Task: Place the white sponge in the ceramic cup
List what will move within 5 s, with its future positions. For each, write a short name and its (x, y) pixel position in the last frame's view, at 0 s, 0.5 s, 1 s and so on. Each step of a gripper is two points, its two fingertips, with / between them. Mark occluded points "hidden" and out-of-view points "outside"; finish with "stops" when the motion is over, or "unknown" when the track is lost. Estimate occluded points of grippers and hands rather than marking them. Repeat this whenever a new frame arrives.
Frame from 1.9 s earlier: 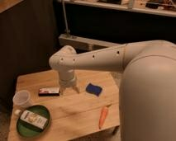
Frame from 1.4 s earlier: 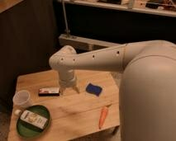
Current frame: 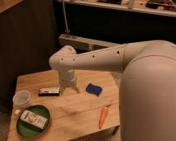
robot's right gripper: (61, 93)/(79, 91) (62, 93)/(79, 90) (73, 89)/(88, 82) (75, 88)/(88, 81) (80, 81)/(91, 74) (85, 76)/(93, 69) (85, 76)/(93, 68) (82, 81)/(91, 73) (83, 85)/(91, 76) (84, 86)/(92, 78) (86, 88)/(95, 79)

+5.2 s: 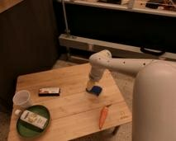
robot's right gripper: (87, 89)/(95, 80) (87, 90)/(95, 81) (85, 91)/(93, 82) (84, 90)/(92, 81) (84, 89)/(90, 80) (83, 88)/(90, 80) (84, 88)/(91, 79) (84, 85)/(92, 76) (84, 86)/(92, 77) stops

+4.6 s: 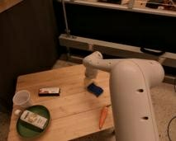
blue sponge: (95, 89) (95, 89) (95, 89) (95, 89) (95, 89) (95, 89) (95, 89) (95, 89) (93, 87) (84, 79) (68, 72)
robot's right gripper: (84, 85)/(92, 77) (84, 86)/(92, 78) (84, 87)/(93, 79) (84, 89)/(93, 81) (85, 90)/(94, 82) (86, 91)/(95, 83) (86, 92)/(95, 84) (86, 91)/(94, 85) (89, 87)/(90, 85) (82, 76)/(83, 76) (65, 69)/(65, 68)

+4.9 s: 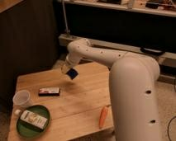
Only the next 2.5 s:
blue sponge: (70, 72) (56, 74) (42, 75) (29, 77) (23, 77) (19, 78)
robot's right gripper: (68, 70)/(69, 69) (45, 67)/(46, 66) (27, 74)/(28, 73) (25, 75)/(26, 74) (18, 76)/(18, 75) (13, 76)/(14, 75)

